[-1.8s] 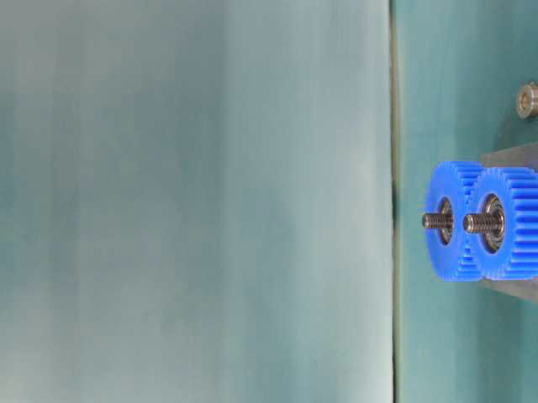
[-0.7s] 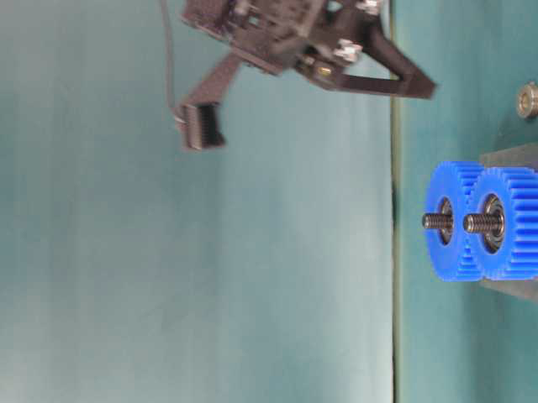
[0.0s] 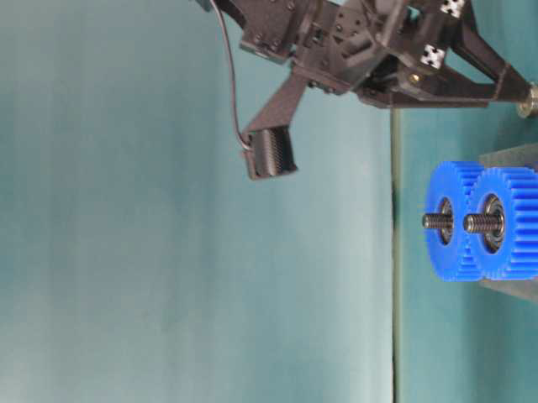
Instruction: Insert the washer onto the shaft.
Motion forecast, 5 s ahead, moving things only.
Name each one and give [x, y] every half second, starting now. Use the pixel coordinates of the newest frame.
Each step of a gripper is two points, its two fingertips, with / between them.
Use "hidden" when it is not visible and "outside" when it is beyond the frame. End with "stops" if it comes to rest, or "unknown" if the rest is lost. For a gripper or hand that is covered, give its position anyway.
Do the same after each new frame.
metal washer: [528, 101] [525, 97] [522, 93] [476, 133] [403, 202] [404, 216] [421, 219] [430, 221] [437, 221] [442, 221] [444, 221]
black robot gripper: [530, 93]/[524, 92] [529, 92]/[523, 91] [528, 90]/[522, 90] [484, 133]/[479, 132] [412, 203]/[408, 201] [414, 218]/[410, 215] [432, 220]/[428, 218] [441, 222]/[436, 219] [447, 223]/[442, 220] [436, 213]/[431, 211] [447, 155]/[440, 154]

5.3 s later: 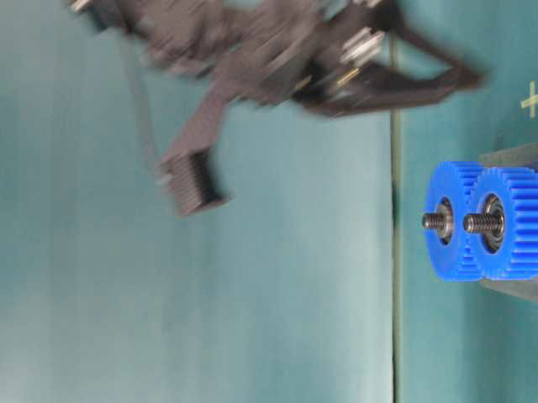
metal washer: hidden hidden hidden hidden [479, 121] [425, 204] [443, 214] [462, 224] [471, 220] [464, 220] [477, 223]
black robot gripper: [489, 78]/[479, 78] [536, 74]/[536, 75] [536, 87]/[536, 87] [525, 96]/[523, 95] [491, 120]/[485, 118] [438, 206]/[433, 203] [457, 216]/[451, 213] [477, 226]/[470, 223] [485, 221]/[479, 218] [478, 222]/[472, 219] [488, 224]/[483, 222]

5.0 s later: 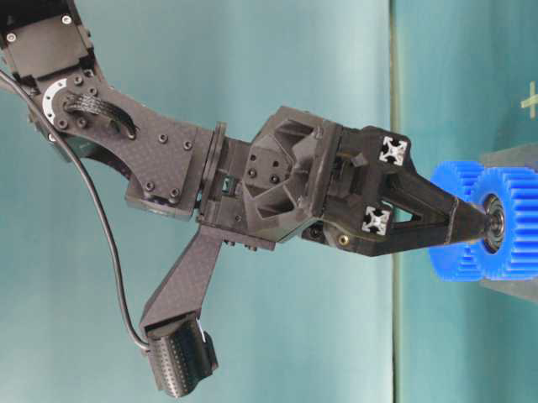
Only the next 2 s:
metal washer: [477, 223] [492, 223] stops
black robot gripper: [488, 224]/[483, 222] [499, 215]/[490, 215] [456, 204]/[448, 203] [391, 158]/[385, 159] [369, 121]/[363, 123]

